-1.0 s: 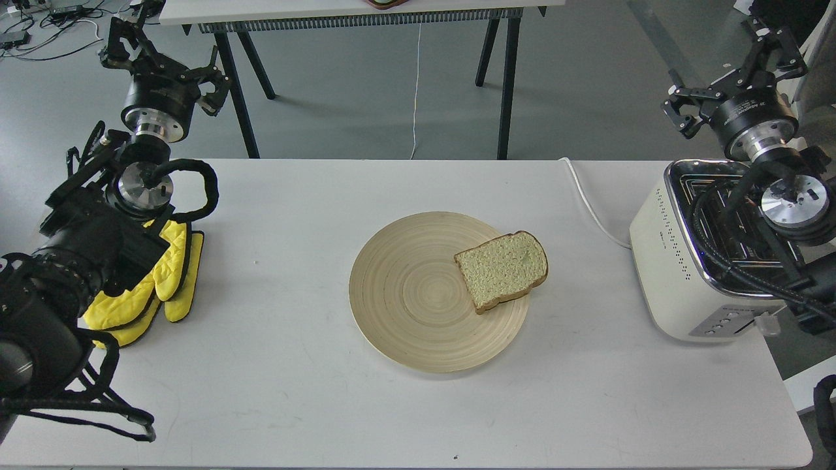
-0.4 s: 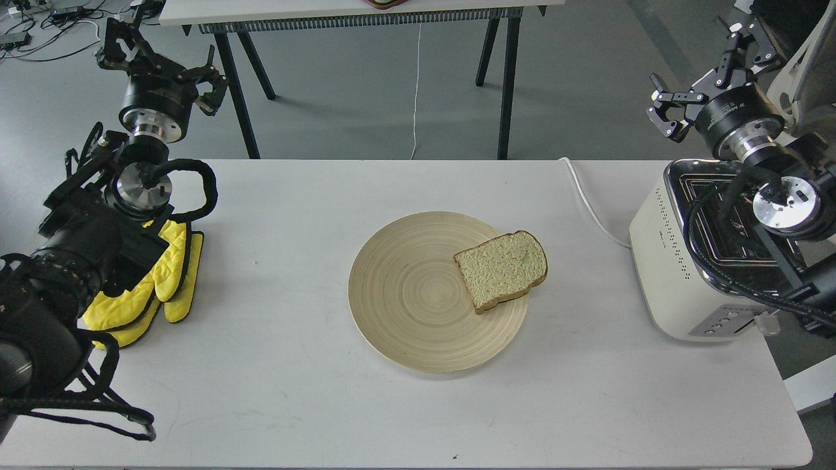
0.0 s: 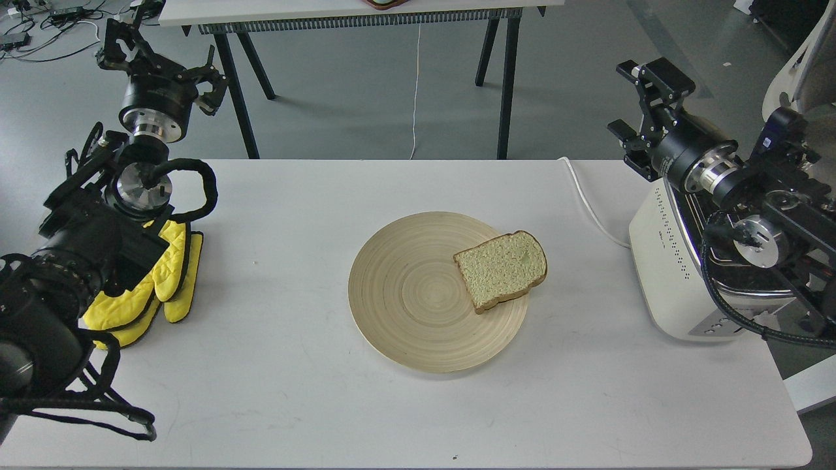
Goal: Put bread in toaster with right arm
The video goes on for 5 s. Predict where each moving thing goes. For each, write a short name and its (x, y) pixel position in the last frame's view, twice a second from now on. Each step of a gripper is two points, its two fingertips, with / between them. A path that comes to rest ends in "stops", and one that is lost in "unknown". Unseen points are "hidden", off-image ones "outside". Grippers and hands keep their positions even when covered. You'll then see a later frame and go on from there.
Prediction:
slice of bread: (502, 270) (502, 270) (502, 270) (498, 271) (496, 272) (505, 252) (625, 162) (740, 161) (746, 185) (746, 189) (743, 195)
robot's right gripper: (615, 80)/(612, 129) (556, 201)/(583, 223) (544, 232)/(568, 250) (525, 246)/(547, 262) (530, 255)/(536, 259) (529, 243)/(531, 244) (662, 133)/(665, 134) (793, 130)/(797, 131) (792, 161)/(796, 162) (789, 173)/(793, 173) (790, 174)/(794, 175)

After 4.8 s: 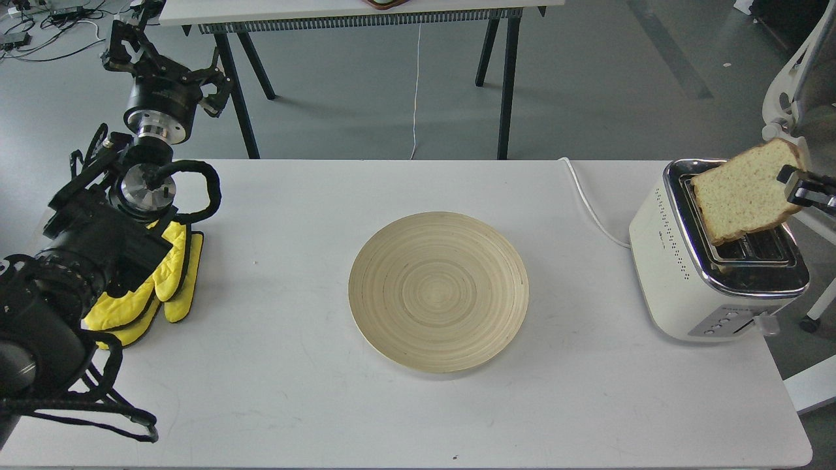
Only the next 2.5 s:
slice of bread: (746, 191) (736, 203) (726, 216) stops
robot's right gripper: (789, 172)/(794, 173) (787, 176)/(801, 179) (751, 166)/(803, 177) (702, 29)/(696, 91) outside/(657, 51) (727, 27)/(664, 69)

